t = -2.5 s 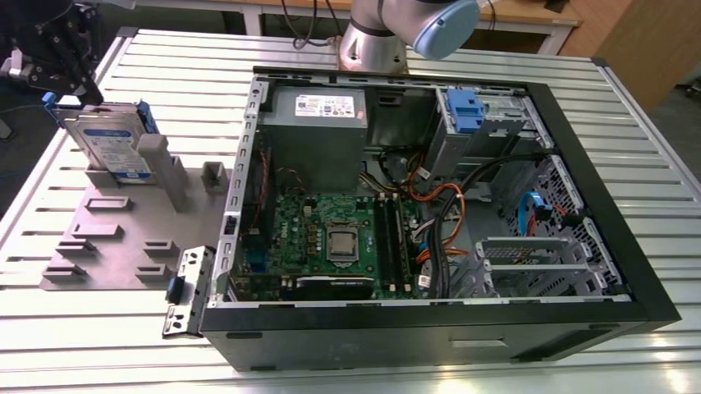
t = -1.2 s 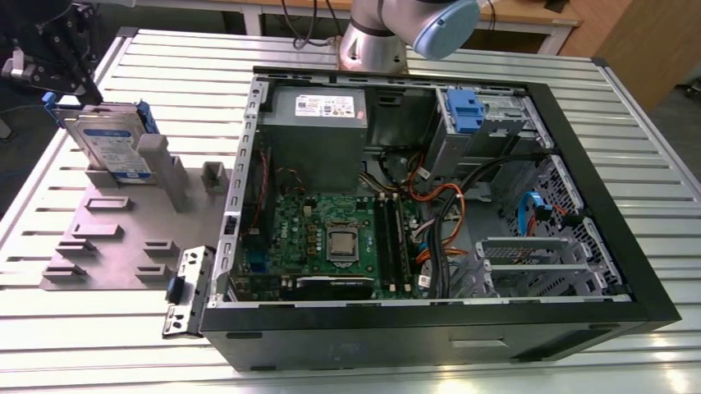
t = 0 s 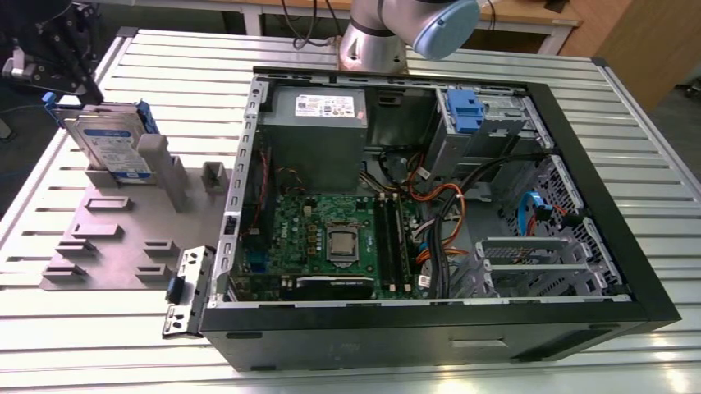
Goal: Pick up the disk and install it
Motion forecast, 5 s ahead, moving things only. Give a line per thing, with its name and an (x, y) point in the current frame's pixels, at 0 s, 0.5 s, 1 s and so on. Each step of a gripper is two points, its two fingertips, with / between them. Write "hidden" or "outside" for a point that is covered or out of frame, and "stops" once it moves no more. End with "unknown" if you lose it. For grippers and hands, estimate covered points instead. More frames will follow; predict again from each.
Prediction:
black robot gripper: (92, 105)/(96, 101) (92, 105)/(96, 101) (92, 105)/(96, 101) (90, 108)/(98, 98) (88, 111)/(100, 94) (85, 114)/(102, 90) (85, 115)/(102, 89) (87, 117)/(102, 89) (89, 120)/(103, 92) (92, 124)/(104, 96) (95, 127)/(106, 100)

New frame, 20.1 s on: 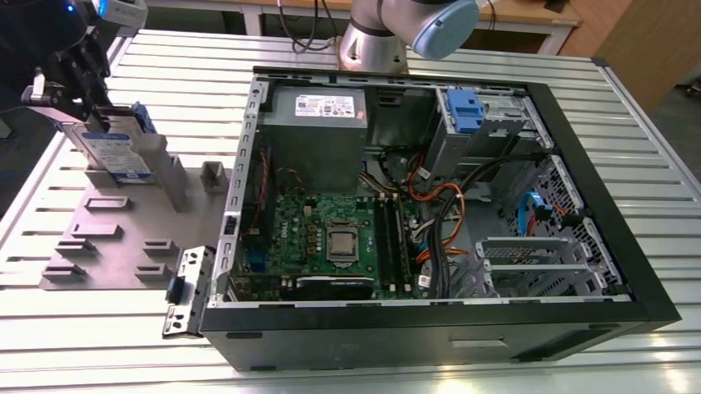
hard disk in blue caddy: (111, 143) (110, 142) (109, 140) (108, 140) (108, 140) (108, 139) (106, 137) (102, 127) (97, 118) (92, 108) (87, 99)
black robot gripper: (98, 134)/(105, 120) (96, 132)/(104, 118) (95, 130)/(103, 116) (95, 129)/(103, 116) (95, 129)/(103, 116) (94, 128)/(102, 114) (92, 125)/(100, 112) (85, 113)/(93, 100) (77, 101)/(86, 88) (70, 89)/(79, 77) (64, 79)/(72, 66)

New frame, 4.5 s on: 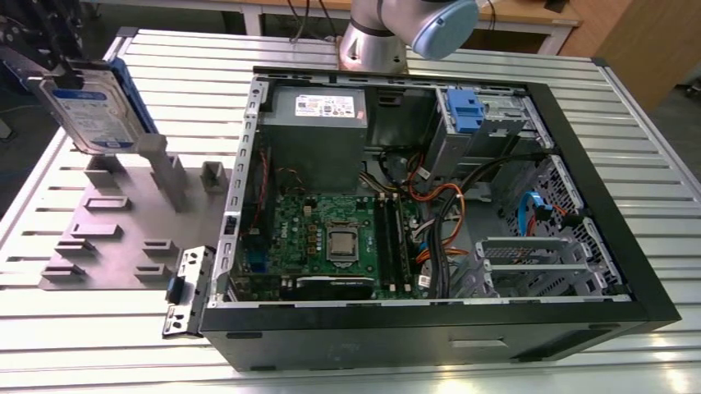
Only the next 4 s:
hard disk in blue caddy: (92, 108) (87, 99) (84, 93) (83, 93) (82, 91) (80, 87) (76, 82) (69, 70) (64, 60)
black robot gripper: (70, 89)/(79, 77) (64, 79)/(72, 66) (59, 72)/(68, 59) (58, 72)/(67, 59) (56, 69)/(65, 56) (53, 65)/(62, 52) (49, 58)/(58, 45) (39, 44)/(49, 31) (32, 33)/(42, 20)

